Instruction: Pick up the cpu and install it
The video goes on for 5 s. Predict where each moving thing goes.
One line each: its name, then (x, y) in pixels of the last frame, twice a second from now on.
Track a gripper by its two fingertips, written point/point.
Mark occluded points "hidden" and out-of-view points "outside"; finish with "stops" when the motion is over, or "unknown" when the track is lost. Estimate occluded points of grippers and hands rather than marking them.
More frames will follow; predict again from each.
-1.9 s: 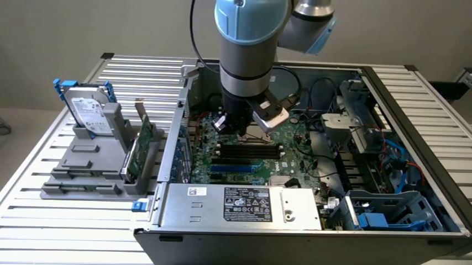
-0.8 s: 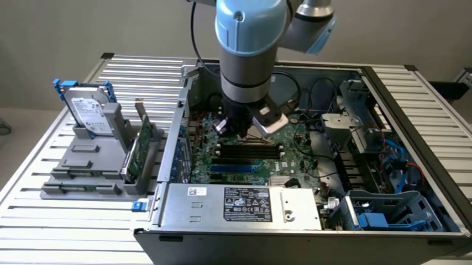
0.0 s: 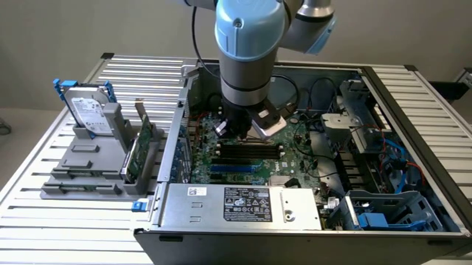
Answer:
gripper: (242, 136)/(242, 136) (241, 137)/(242, 137) (240, 138)/(240, 138) (239, 138)/(239, 138) (238, 138)/(238, 138) (237, 138)/(237, 138) (235, 139)/(236, 139) stops

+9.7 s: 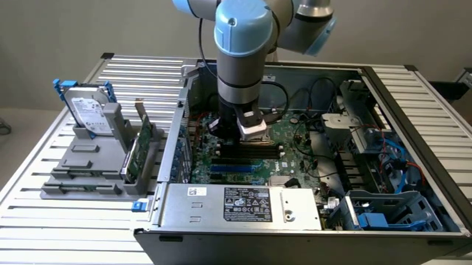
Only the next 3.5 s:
gripper: (236, 143)/(236, 143) (236, 139)/(236, 139) (236, 135)/(237, 135) (237, 130)/(237, 130) (237, 125)/(238, 125) stops

